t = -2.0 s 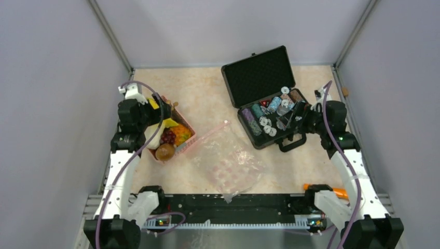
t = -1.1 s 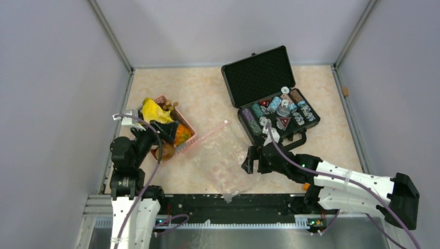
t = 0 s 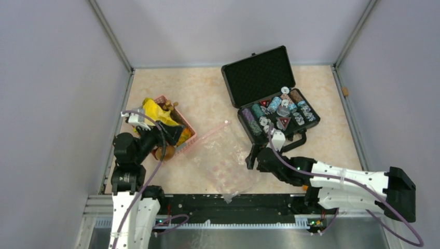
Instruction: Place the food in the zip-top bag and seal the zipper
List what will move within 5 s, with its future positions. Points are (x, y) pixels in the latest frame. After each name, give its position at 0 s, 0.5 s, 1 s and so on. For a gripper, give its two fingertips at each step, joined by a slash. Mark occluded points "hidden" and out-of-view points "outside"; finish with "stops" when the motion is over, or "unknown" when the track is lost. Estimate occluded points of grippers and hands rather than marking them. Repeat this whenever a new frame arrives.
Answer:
clear zip-top bag: (225, 160) (225, 160) (225, 158) (227, 152) (241, 136) (247, 135) (247, 137) (245, 137) (243, 140) (241, 143) (240, 146)
robot's left gripper: (168, 125)/(183, 125) (177, 128)/(190, 129) (179, 127)/(191, 129) (180, 127)/(192, 128) (196, 135)/(208, 138) (209, 120)/(222, 124) (218, 120)/(228, 125) (217, 128)/(226, 132) (221, 130)/(221, 131) (218, 133)/(219, 134) (216, 147)/(218, 148)
robot's right gripper: (247, 159)/(263, 160) (252, 180)/(268, 182) (255, 168)/(257, 169) (258, 156)/(258, 156) (272, 141)/(272, 141) (278, 139)/(278, 139) (276, 141)/(276, 141) (275, 142)/(275, 142) stops

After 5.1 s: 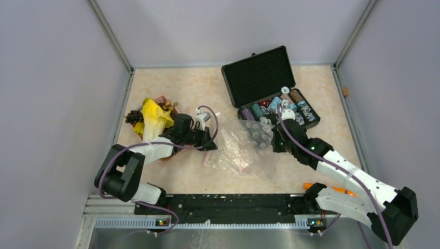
clear zip-top bag: (240, 147) (238, 132) (219, 127) (202, 127) (202, 128) (207, 129) (219, 134) (234, 139) (245, 147) (246, 152) (247, 157)
black poker chip case: (270, 99) (270, 99) (270, 99) (270, 99) (271, 98) (279, 92) (289, 87) stops
robot's left gripper: (217, 147)/(217, 147) (213, 135)/(213, 135) (203, 133)/(203, 133) (186, 129)/(186, 129) (190, 131)/(190, 131) (196, 133)/(196, 133) (204, 136)/(204, 136) (216, 139)/(216, 139) (222, 144)/(222, 144) (226, 144)/(226, 144) (226, 142)/(226, 142)
robot's right gripper: (272, 142)/(272, 142) (268, 136)/(283, 135) (257, 128)/(270, 129) (236, 143)/(249, 144) (231, 141)/(245, 140) (237, 121)/(251, 122) (250, 114)/(264, 116) (238, 109)/(250, 111) (225, 122)/(237, 123) (222, 126)/(233, 127) (223, 128)/(231, 129)

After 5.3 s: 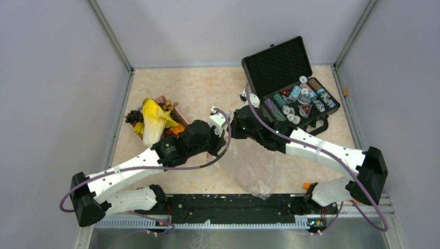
clear zip-top bag: (247, 160) (252, 153) (255, 145) (256, 143) (253, 142) (249, 137) (252, 134) (249, 133) (242, 132) stops
robot's left gripper: (226, 142)/(226, 142) (210, 130)/(227, 140) (203, 128)/(223, 134) (214, 133)/(227, 136) (224, 136)/(224, 136) (226, 128)/(226, 128) (230, 128)/(230, 128) (225, 126)/(225, 126) (204, 126)/(204, 126) (207, 129)/(214, 129) (199, 127)/(214, 128)
robot's right gripper: (228, 129)/(228, 129) (231, 126)/(231, 126) (233, 126)/(233, 126) (233, 125)/(233, 125) (233, 125)/(233, 125) (228, 123)/(240, 119) (229, 128)/(239, 126) (238, 126)/(238, 126) (242, 121)/(242, 121) (235, 123)/(235, 123) (232, 121)/(232, 121)

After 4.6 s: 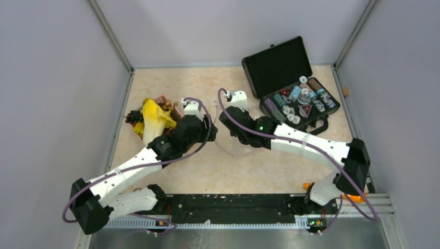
round brown fruit: hidden hidden hidden hidden hidden hidden hidden hidden (173, 149) (180, 146) (186, 143)
robot's left gripper: (205, 129)/(217, 129) (193, 129)/(210, 129) (168, 142)/(189, 137) (152, 152)/(172, 144) (157, 151)/(175, 142) (159, 151)/(173, 144) (162, 149)/(174, 144) (164, 148)/(175, 144) (176, 144)/(176, 144) (184, 141)/(184, 141) (188, 138)/(188, 137)
robot's right gripper: (235, 123)/(235, 123) (231, 120)/(231, 120) (230, 127)/(230, 127) stops

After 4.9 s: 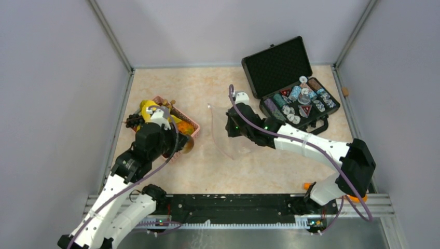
round brown fruit: (185, 144) (193, 136) (203, 134) (213, 131) (216, 132) (218, 134) hidden hidden hidden hidden hidden
robot's left gripper: (187, 137)/(188, 137) (194, 129)/(194, 129) (207, 123)/(208, 123) (215, 125)/(215, 125) (214, 125)/(214, 124) (217, 129)/(224, 125) (216, 129)/(227, 127) (202, 128)/(216, 126) (211, 131)/(213, 131) (208, 128)/(208, 128) (208, 128)/(215, 127)
robot's right gripper: (227, 127)/(227, 127) (229, 128)/(229, 128) (229, 127)/(229, 127) (227, 124)/(227, 124) (226, 125)/(226, 125) (228, 127)/(228, 127) (229, 125)/(229, 125) (231, 122)/(231, 122) (229, 121)/(229, 121) (234, 119)/(234, 119) (237, 120)/(237, 120)

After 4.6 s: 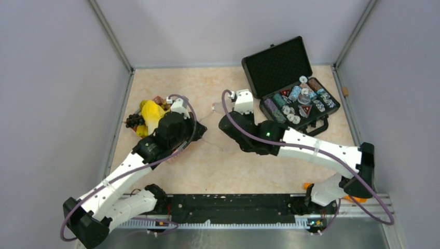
robot's left gripper: (206, 128)/(206, 128) (208, 128)/(218, 127) (183, 132)/(201, 130) (157, 138)/(178, 131) (166, 134)/(186, 129) (170, 137)/(184, 133) (170, 139)/(184, 135) (173, 137)/(181, 135) (173, 137)/(178, 136) (175, 133)/(177, 132) (172, 135)/(190, 131)
robot's right gripper: (239, 120)/(239, 120) (234, 122)/(234, 122) (234, 124)/(234, 124) stops

